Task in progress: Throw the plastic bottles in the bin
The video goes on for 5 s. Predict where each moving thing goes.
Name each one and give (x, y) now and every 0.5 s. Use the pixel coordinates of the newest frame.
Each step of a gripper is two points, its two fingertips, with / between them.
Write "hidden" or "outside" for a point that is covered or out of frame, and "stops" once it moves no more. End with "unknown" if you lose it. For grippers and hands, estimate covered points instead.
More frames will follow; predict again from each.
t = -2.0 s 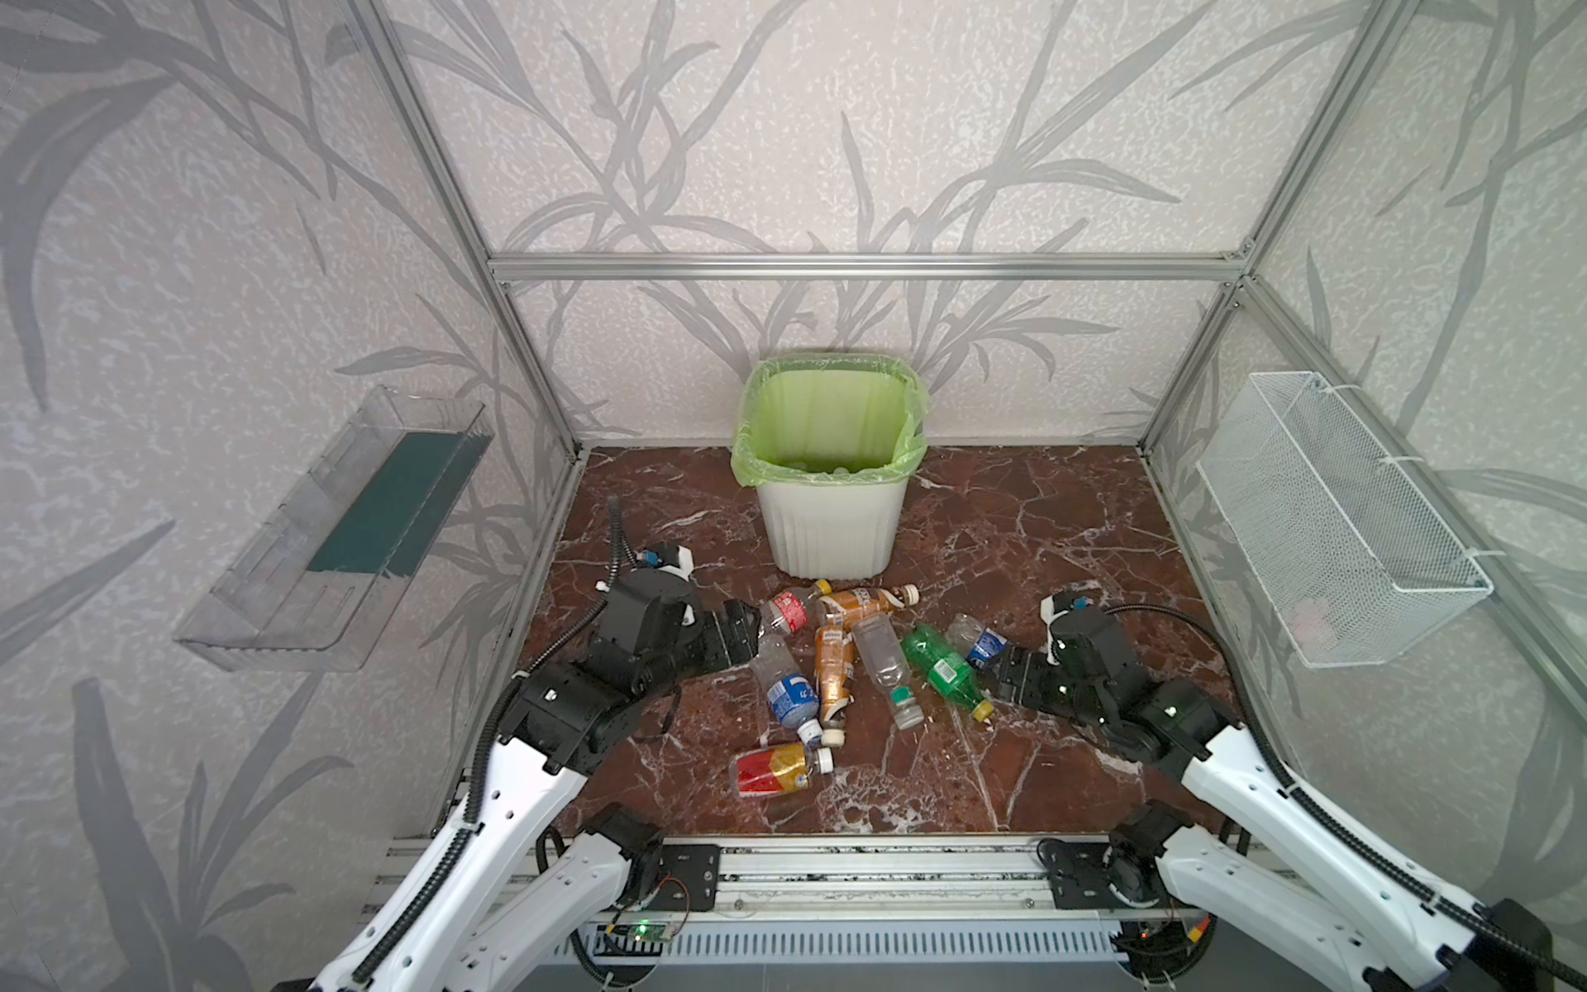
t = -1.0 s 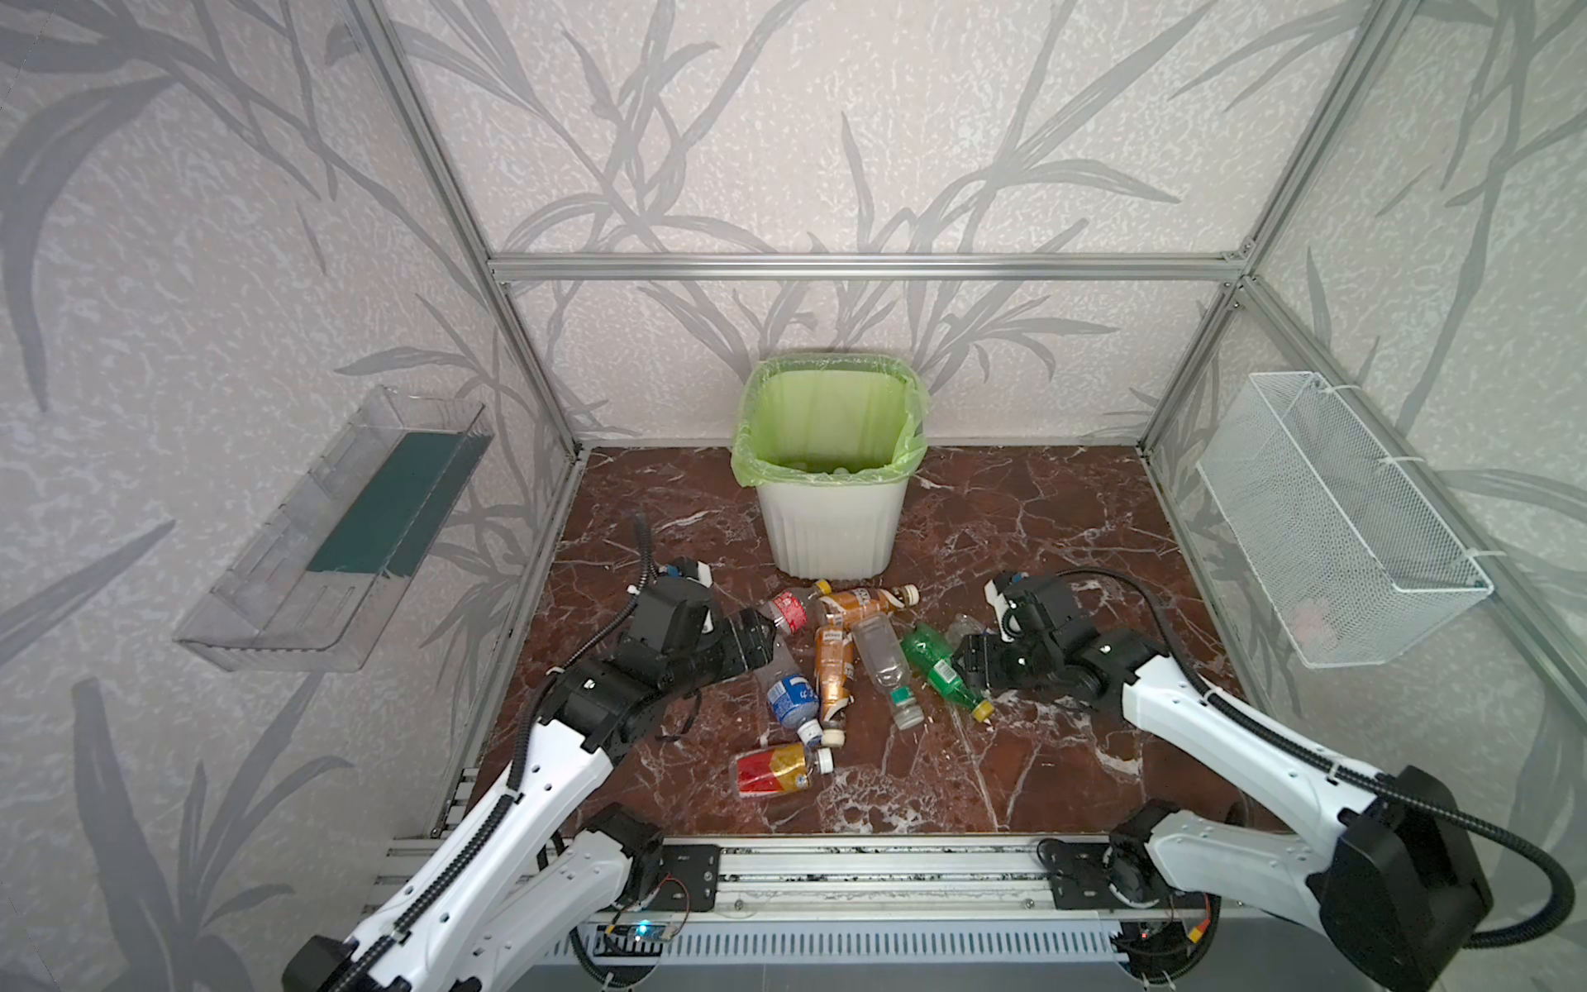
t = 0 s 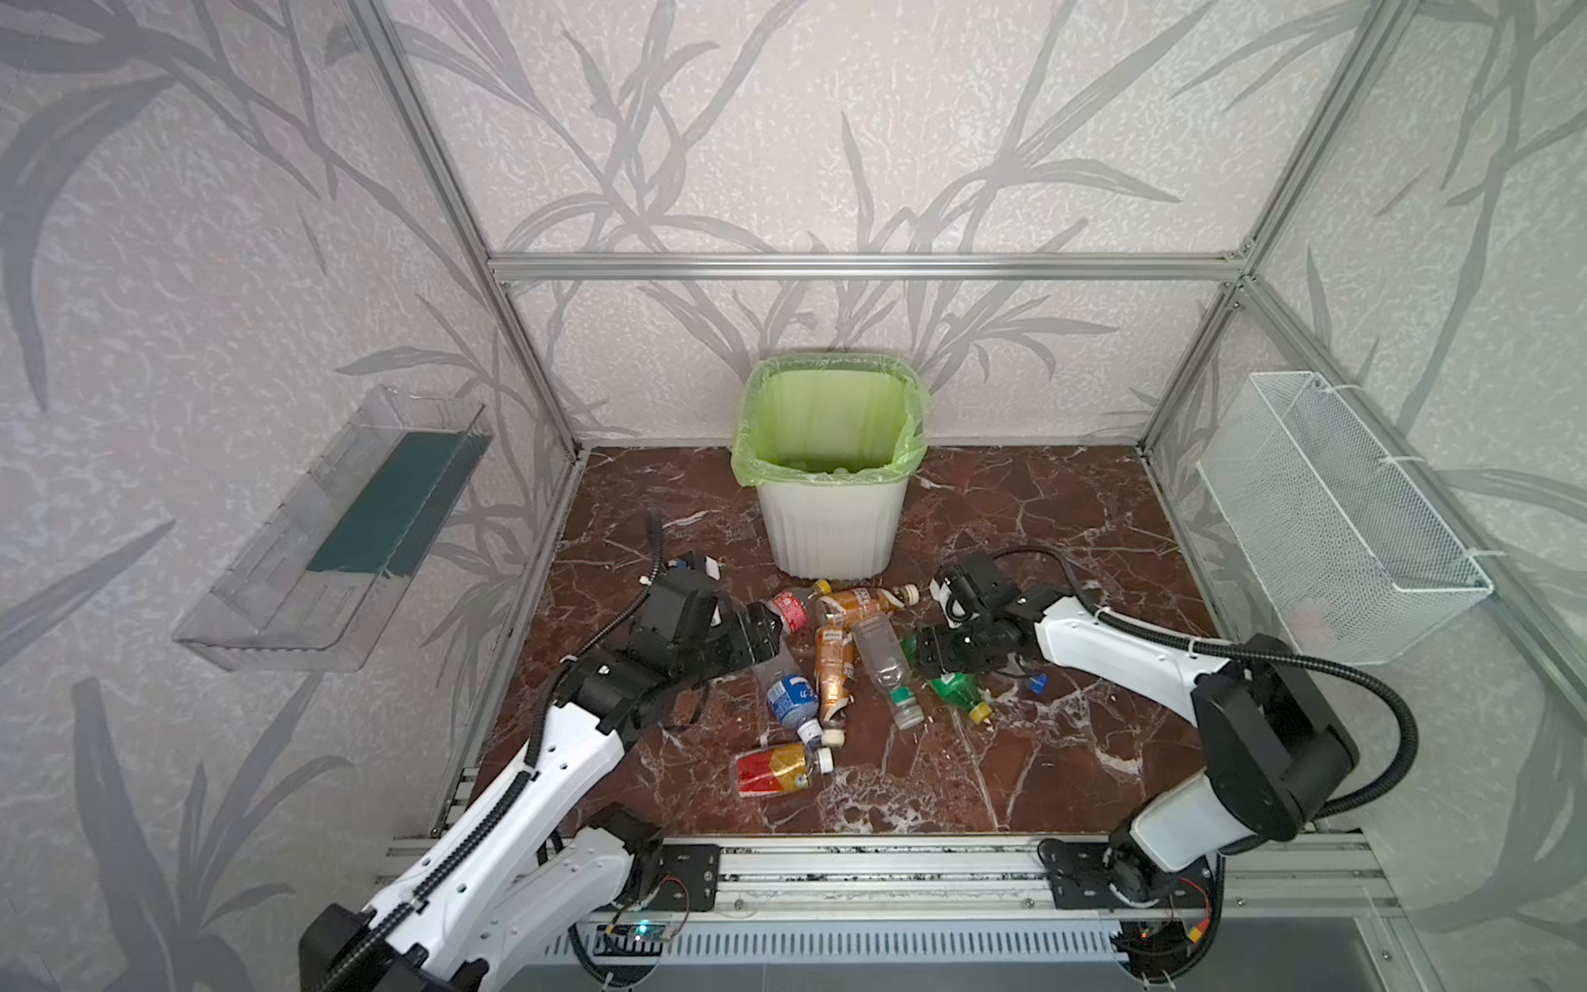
green bottle with yellow cap: (945, 672) (947, 680) (956, 702) (960, 707) (963, 686) (933, 576) (848, 407) (854, 464) stops
robot's left gripper: (729, 641)/(780, 623) (728, 641)/(780, 622) (729, 641)/(781, 623) (730, 640)/(781, 622) (729, 641)/(780, 622) (729, 636)/(780, 616) (713, 600)/(764, 578) (708, 645)/(758, 623) (713, 665)/(761, 642) (731, 698)/(775, 679) (749, 725)/(800, 722)
robot's right gripper: (914, 663)/(956, 657) (924, 677)/(954, 671) (937, 708)/(972, 702) (937, 709)/(973, 703) (948, 710)/(978, 705) (932, 551)/(962, 544) (905, 419)/(971, 416) (985, 640)/(1040, 646) (971, 666)/(1019, 673) stops

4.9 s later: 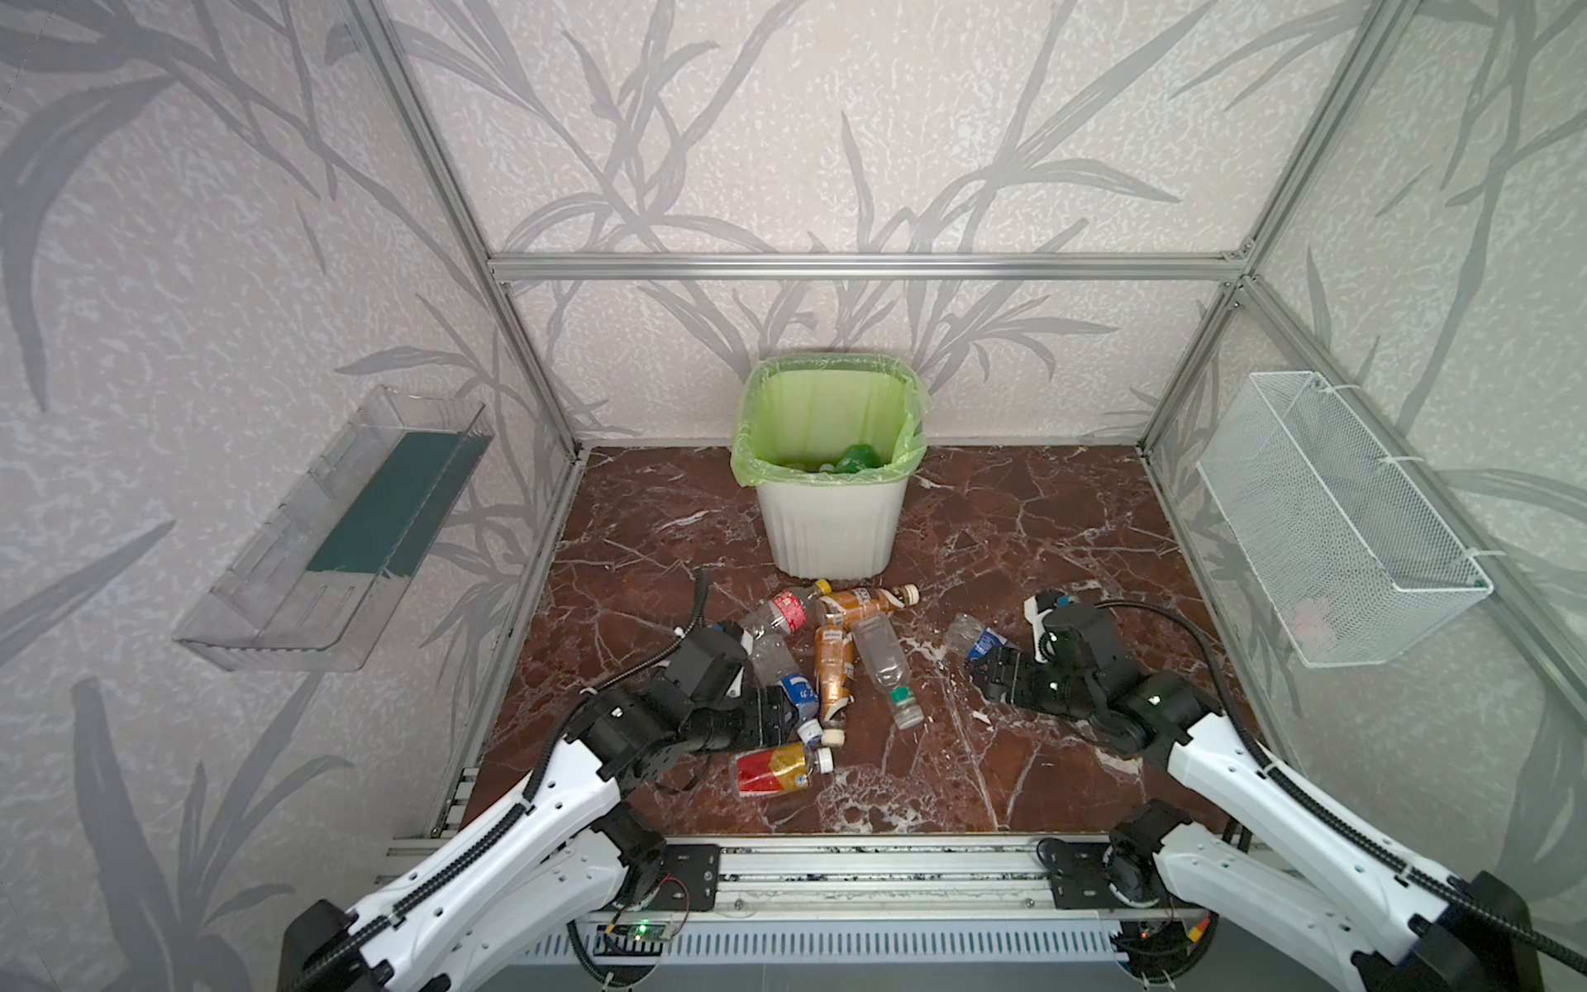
red and gold label bottle: (779, 769) (779, 769) (779, 769) (778, 770) (773, 778) (770, 784) (767, 787) (774, 791) (774, 791) (774, 744) (784, 444)
blue label bottle with white cap: (786, 687) (786, 687) (786, 687) (785, 686) (780, 683) (775, 680) (767, 680) (759, 682) (746, 684) stops
robot's left gripper: (749, 724)/(799, 717) (748, 729)/(809, 740) (751, 743)/(814, 767) (754, 757)/(817, 783) (745, 763)/(805, 779) (736, 766)/(797, 776) (746, 774)/(814, 781) (752, 789)/(802, 795) (760, 788)/(799, 792) (764, 742)/(798, 742) (770, 448)/(808, 443)

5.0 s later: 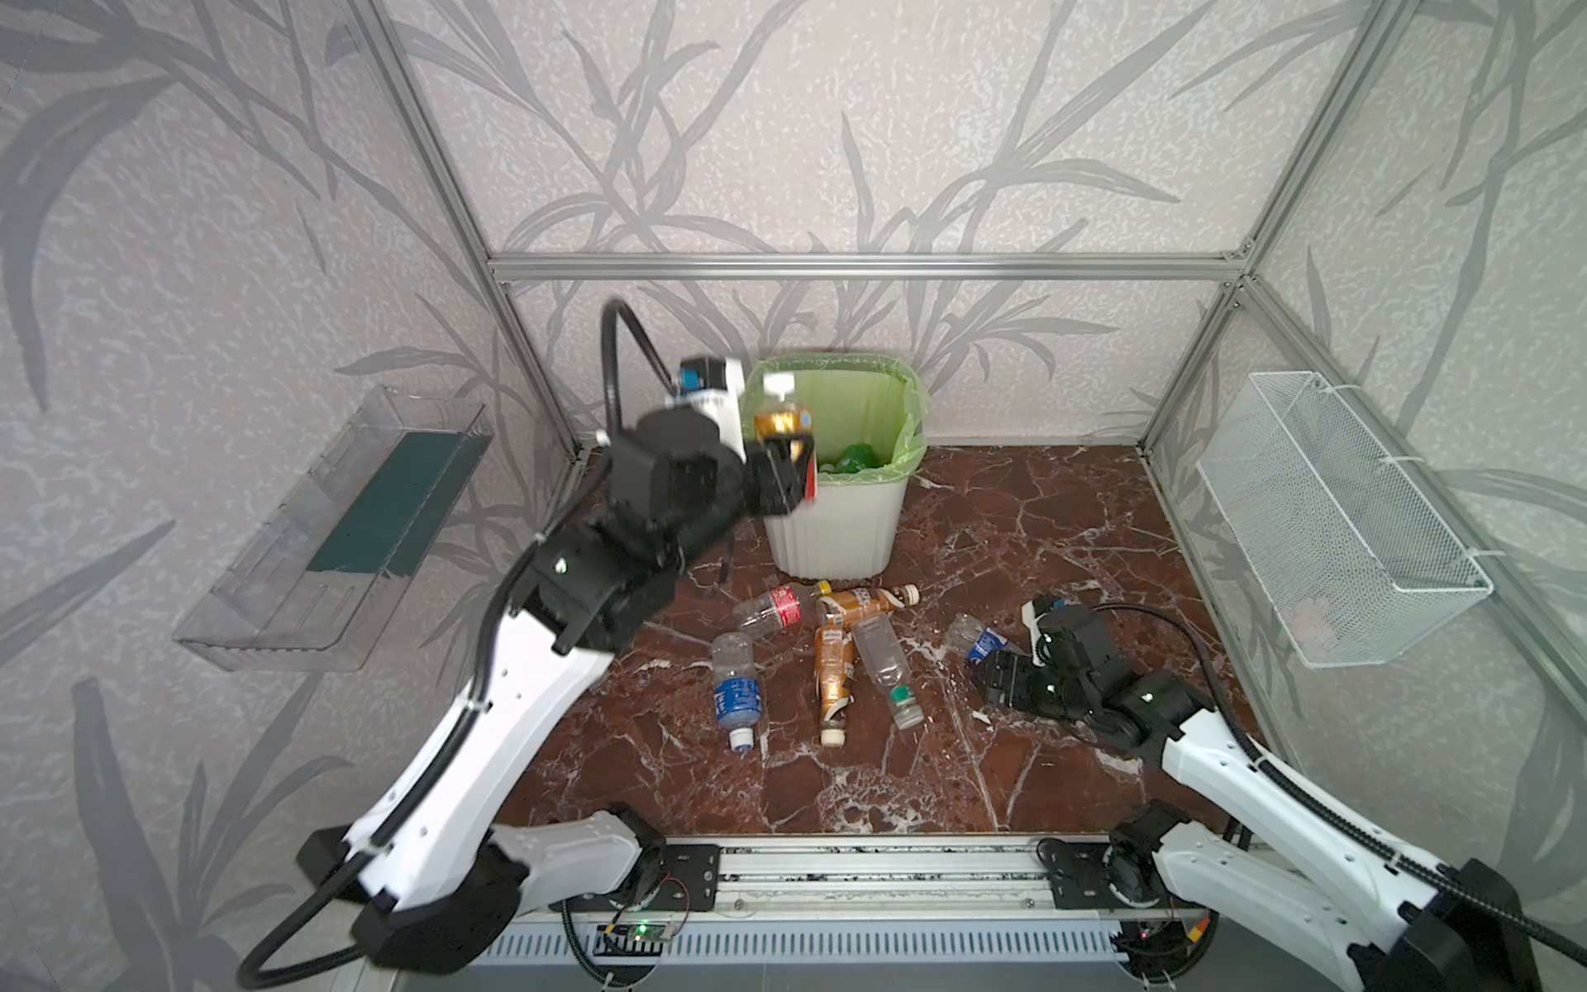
red and gold label bottle: (784, 444) (808, 459) stops
blue label bottle with blue cap: (994, 655) (994, 655) (994, 655) (994, 655) (994, 655) (996, 678) (994, 705) (986, 713) (988, 710) (973, 606) (886, 517)
robot's left gripper: (770, 448)/(808, 443) (715, 488)/(785, 480) (690, 632)/(750, 618) (695, 631)/(753, 614) (693, 632)/(749, 615) (693, 640)/(750, 622) (697, 639)/(753, 621) (697, 639)/(753, 621) (696, 641)/(753, 623) (701, 641)/(757, 622) (692, 617)/(749, 595)
robot's right gripper: (972, 673)/(1018, 684) (984, 653)/(1033, 665) (986, 666)/(1038, 676) (968, 631)/(1023, 630) (943, 620)/(994, 617) (951, 654)/(998, 650) (949, 677)/(1000, 672) (956, 704)/(995, 699) (967, 699)/(1001, 697) (964, 643)/(996, 641) (884, 391)/(946, 396)

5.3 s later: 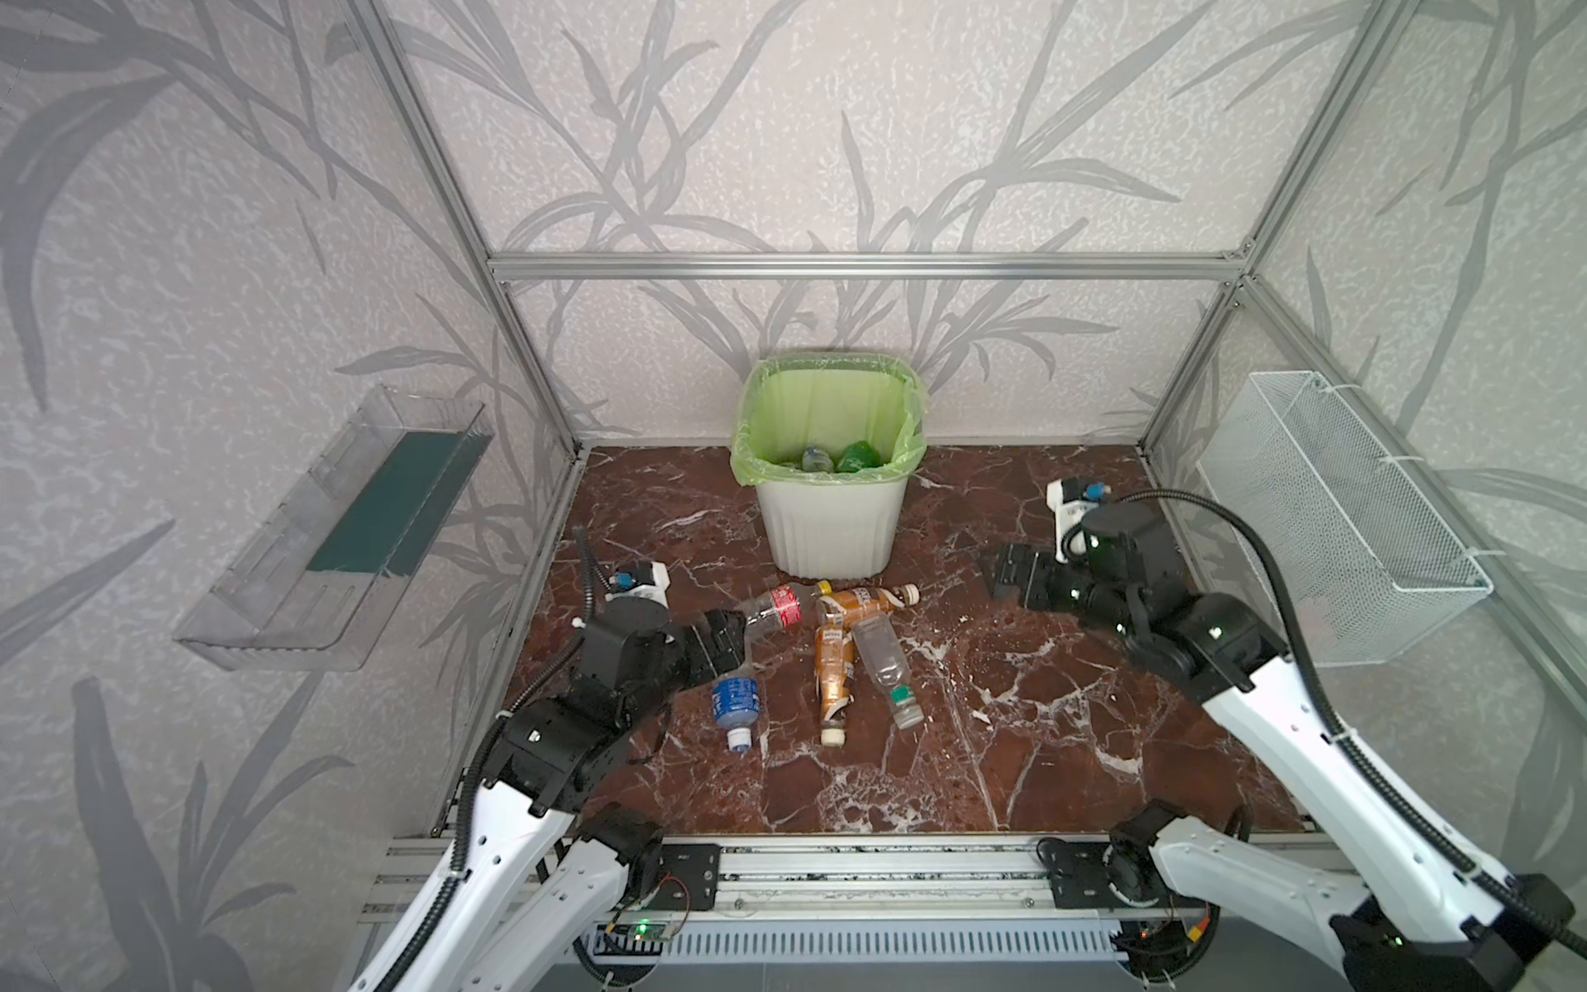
blue label bottle with white cap: (737, 689) (737, 689) (737, 689) (737, 689) (737, 689) (737, 689) (731, 697) (723, 695) (719, 572) (829, 438) (824, 424)
robot's left gripper: (686, 639)/(743, 617) (685, 673)/(742, 649) (693, 695)/(753, 671) (703, 698)/(759, 677) (711, 703)/(759, 686) (716, 701)/(757, 687) (718, 703)/(753, 689) (708, 719)/(741, 701) (703, 621)/(738, 604) (721, 472)/(785, 449) (673, 670)/(729, 641)
robot's right gripper: (973, 556)/(1031, 561) (960, 654)/(1009, 665) (944, 656)/(991, 665) (943, 654)/(989, 664) (942, 657)/(988, 667) (941, 659)/(985, 668) (940, 657)/(984, 667) (938, 660)/(981, 669) (937, 658)/(980, 667) (950, 637)/(996, 647) (943, 663)/(988, 673)

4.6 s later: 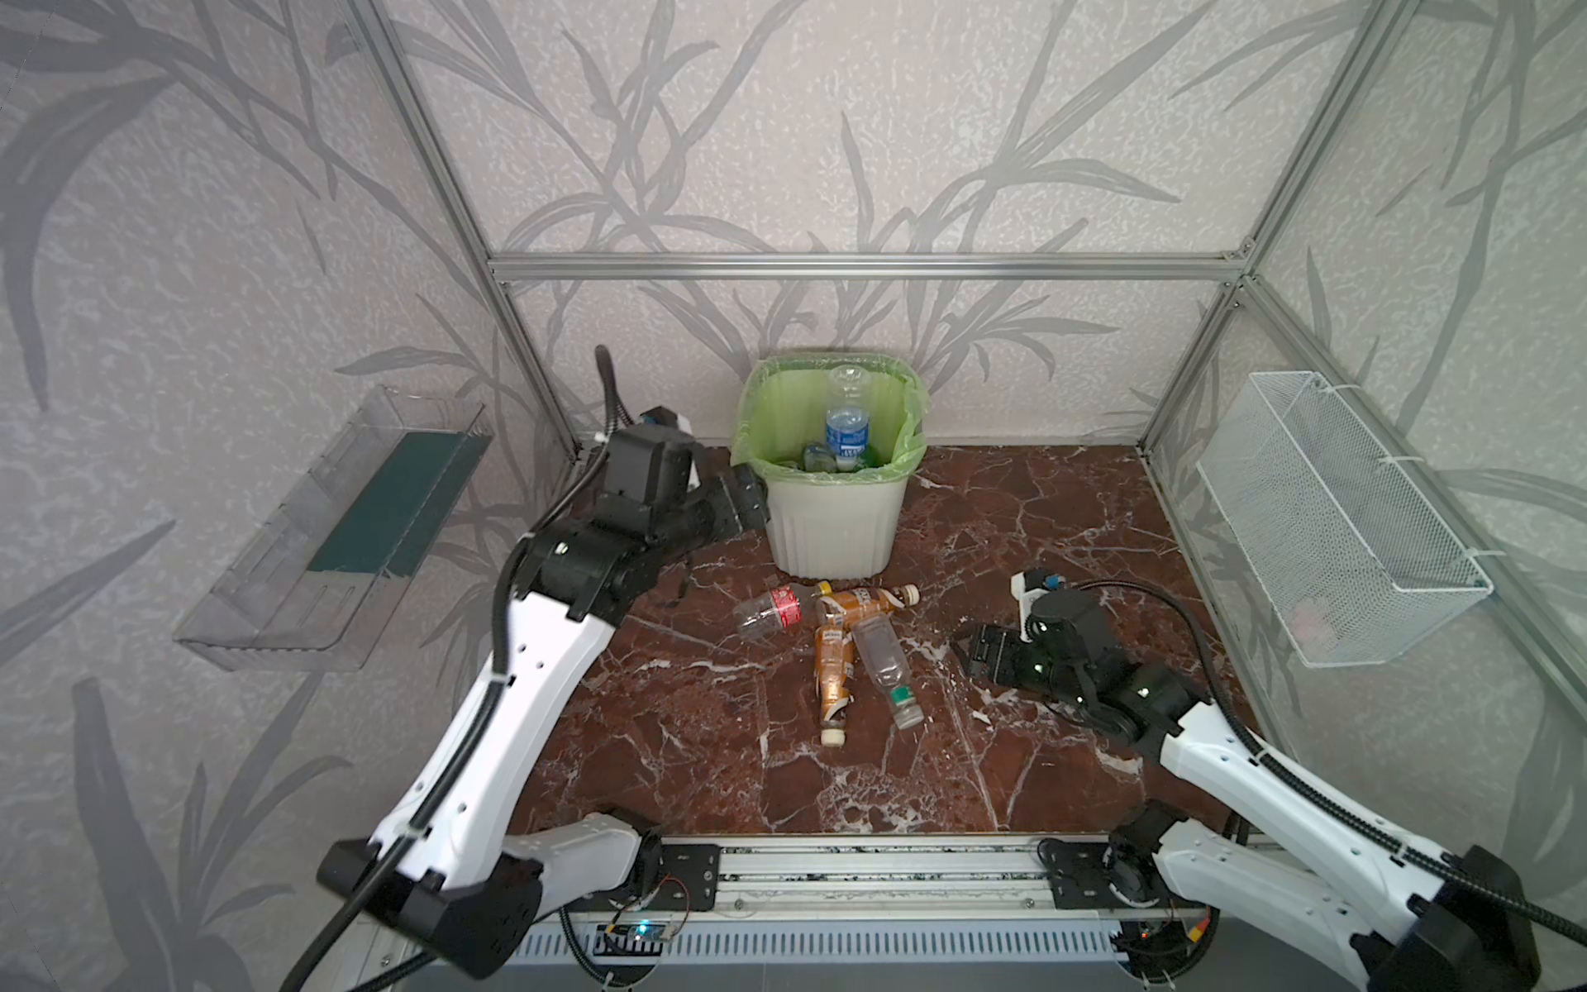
blue label bottle with white cap: (846, 422) (821, 424) stops
clear bottle with green label: (888, 672) (888, 672) (888, 672) (888, 672) (888, 672) (888, 672) (893, 678) (922, 698) (959, 696) (910, 464) hidden
robot's left gripper: (700, 508)/(764, 485) (675, 677)/(731, 647) (691, 669)/(743, 639) (694, 671)/(744, 640) (694, 675)/(744, 644) (694, 676)/(744, 645) (693, 676)/(743, 644) (694, 678)/(744, 647) (699, 680)/(749, 648) (702, 658)/(751, 626) (698, 665)/(747, 634)
robot's right gripper: (952, 640)/(998, 650) (941, 664)/(986, 674) (927, 673)/(972, 680) (901, 667)/(947, 672) (872, 657)/(918, 661) (860, 655)/(905, 658) (865, 659)/(902, 661) (899, 685)/(935, 687) (936, 684)/(971, 687) (900, 410)/(953, 411) (980, 555)/(1040, 563)

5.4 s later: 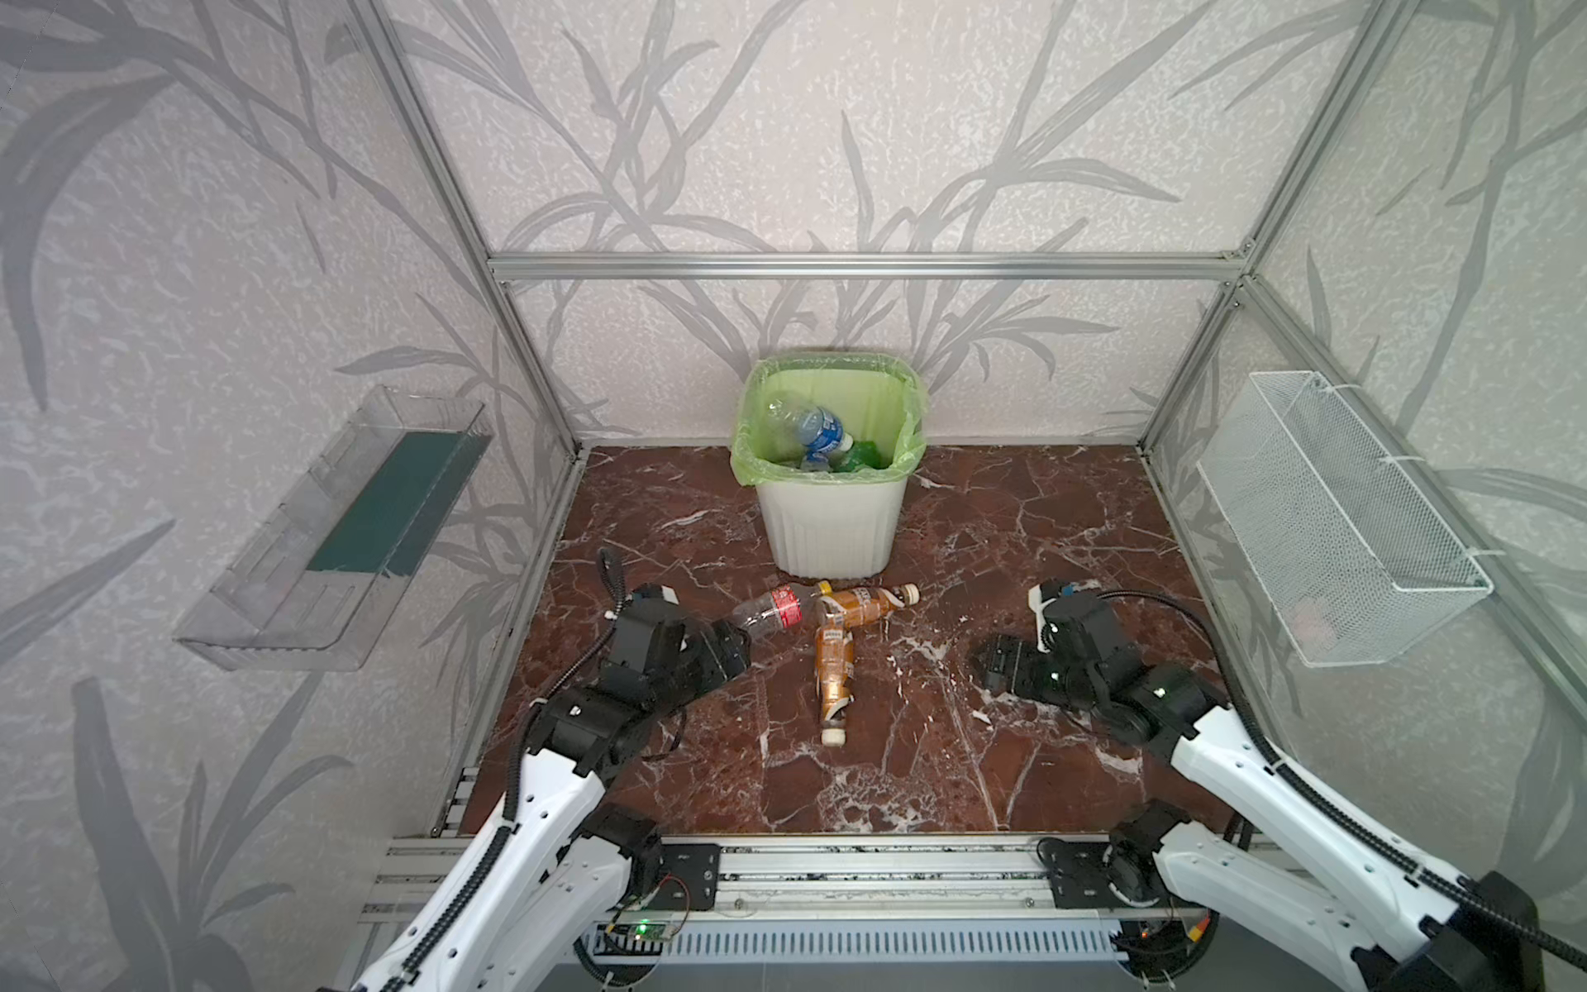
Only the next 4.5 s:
brown coffee bottle: (833, 682) (833, 682) (833, 682) (833, 682) (833, 682) (821, 694) (777, 723) (756, 739) stops
robot's left gripper: (699, 669)/(748, 637) (714, 665)/(759, 636) (780, 686)/(830, 669) (801, 673)/(851, 659) (812, 674)/(857, 663) (806, 685)/(839, 679) (752, 721)/(786, 712) (732, 734)/(778, 720) stops

